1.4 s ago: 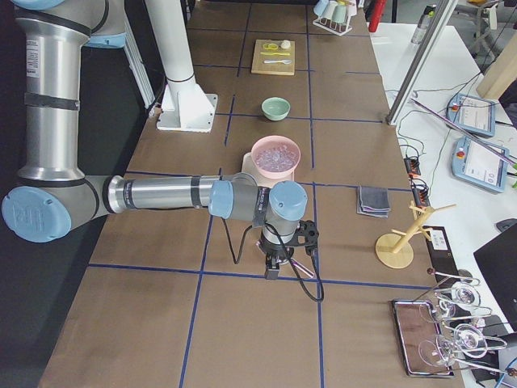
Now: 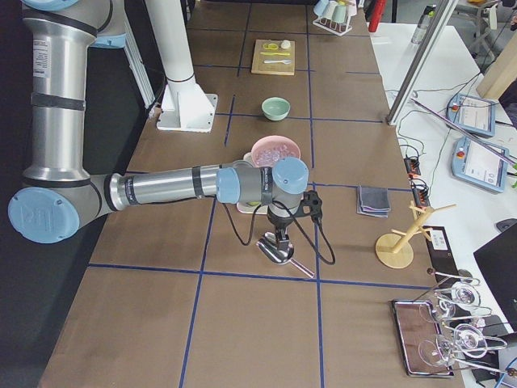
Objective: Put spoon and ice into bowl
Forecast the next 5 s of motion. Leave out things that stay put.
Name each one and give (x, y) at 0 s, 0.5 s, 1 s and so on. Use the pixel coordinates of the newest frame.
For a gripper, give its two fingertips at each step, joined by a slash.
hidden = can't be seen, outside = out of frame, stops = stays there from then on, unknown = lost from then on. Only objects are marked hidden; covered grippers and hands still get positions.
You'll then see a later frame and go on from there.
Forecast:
clear ice cube: (272, 161) (272, 161) (272, 161) (272, 161) (272, 161) (272, 161) (272, 161) (272, 161) (273, 140) (273, 116) (275, 112)
left gripper (near arm): (282, 251)/(283, 247) (277, 215)/(278, 212) (271, 179)/(273, 178) (268, 161)/(271, 159) (268, 164)/(271, 162) (268, 164)/(272, 162) (269, 162)/(273, 162) (270, 162)/(274, 161) (271, 141)/(275, 140) (271, 116)/(275, 117) (270, 106)/(276, 107)

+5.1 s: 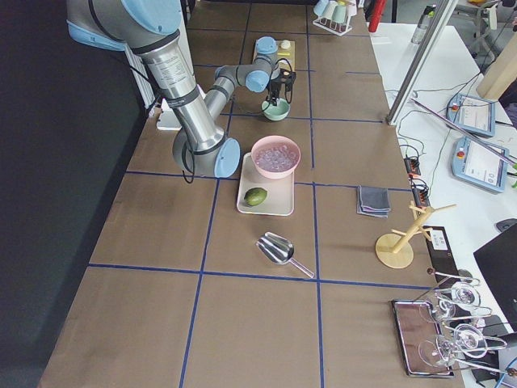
left gripper (near arm): (270, 104)/(276, 105) (273, 113)/(278, 113) (275, 121)/(280, 121) (278, 131)/(282, 131) (279, 147)/(282, 147) (279, 164)/(282, 162) (279, 175)/(282, 174) stops
right gripper (far arm): outside outside outside (283, 24)/(283, 21) (281, 38)/(281, 35) (279, 53)/(279, 49) (278, 63)/(278, 59) (278, 63)/(278, 60) stops

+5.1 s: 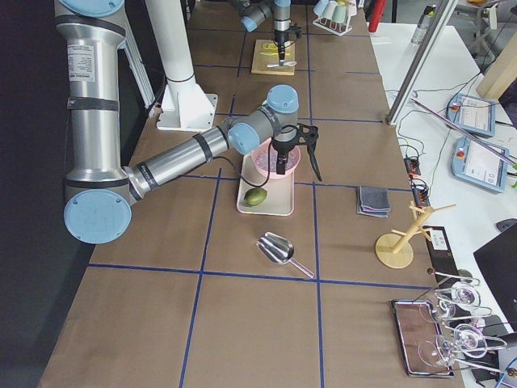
white plastic spoon: (282, 65) (277, 80) (273, 95) (269, 108) stops
left gripper (near arm): (279, 175)/(282, 173) (279, 175)/(282, 173) (279, 175)/(282, 173) (279, 176)/(282, 175) (279, 188)/(281, 186) (279, 204)/(282, 202) (281, 227)/(283, 224) (283, 250)/(285, 247) (283, 261)/(285, 258) (283, 263)/(285, 260) (282, 266)/(284, 263)
right gripper (far arm): (282, 65)/(282, 63) (277, 77)/(277, 74) (272, 89)/(272, 86) (269, 97)/(269, 93) (272, 84)/(272, 80) (275, 76)/(275, 73) outside outside outside outside outside

